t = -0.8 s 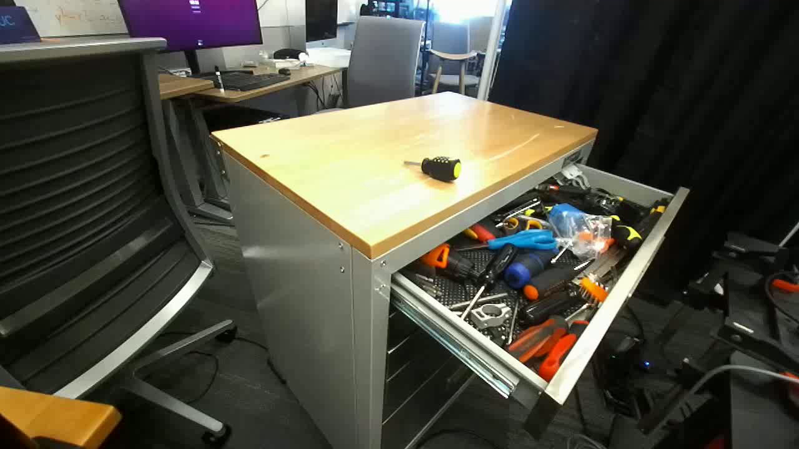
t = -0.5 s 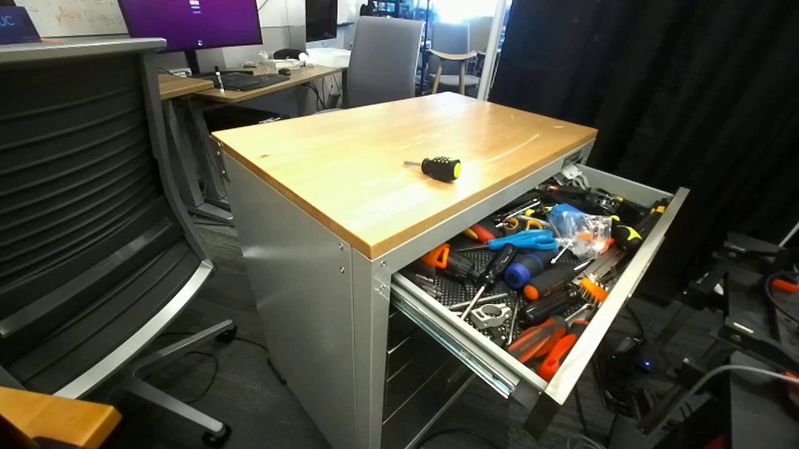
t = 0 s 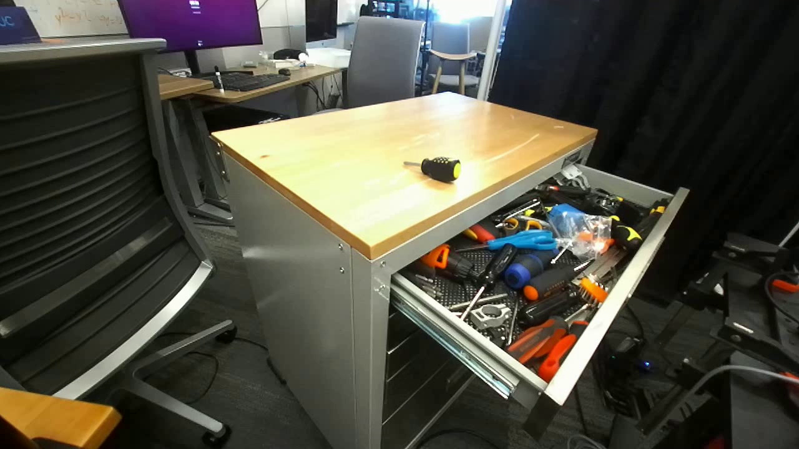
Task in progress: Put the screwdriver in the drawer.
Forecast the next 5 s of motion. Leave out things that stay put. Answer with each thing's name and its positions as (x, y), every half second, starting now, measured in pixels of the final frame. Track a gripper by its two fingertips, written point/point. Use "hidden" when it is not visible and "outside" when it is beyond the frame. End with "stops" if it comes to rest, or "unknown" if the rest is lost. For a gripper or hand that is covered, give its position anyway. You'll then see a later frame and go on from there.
stubby black and yellow screwdriver: (436, 168) (436, 168) (436, 168) (436, 168) (436, 168) (436, 168) (441, 170) (503, 168) (559, 170) (546, 206) (542, 218)
gripper: outside (600, 61)/(591, 61) (497, 133)/(481, 150) (449, 136)/(421, 158) (451, 143)/(417, 165) (448, 157)/(423, 171) (445, 167)/(431, 174) (507, 168)/(494, 173) (561, 169)/(548, 174) (587, 166)/(558, 176) (661, 184)/(629, 198)

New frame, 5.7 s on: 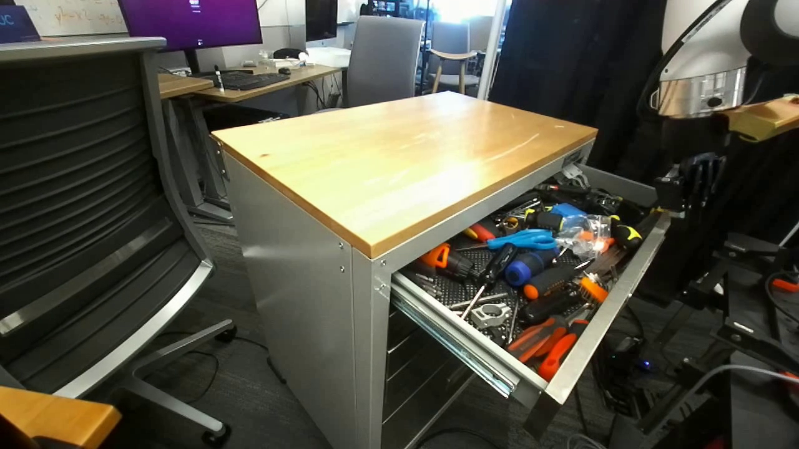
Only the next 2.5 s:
metal tool drawer: (541, 277) (525, 268) (490, 251) (462, 237) (451, 232) (447, 230)
gripper: (691, 223)/(680, 230) (669, 234)/(668, 234) (609, 220)/(608, 221) (563, 202)/(561, 204) (546, 194)/(545, 195) (563, 169)/(548, 178)

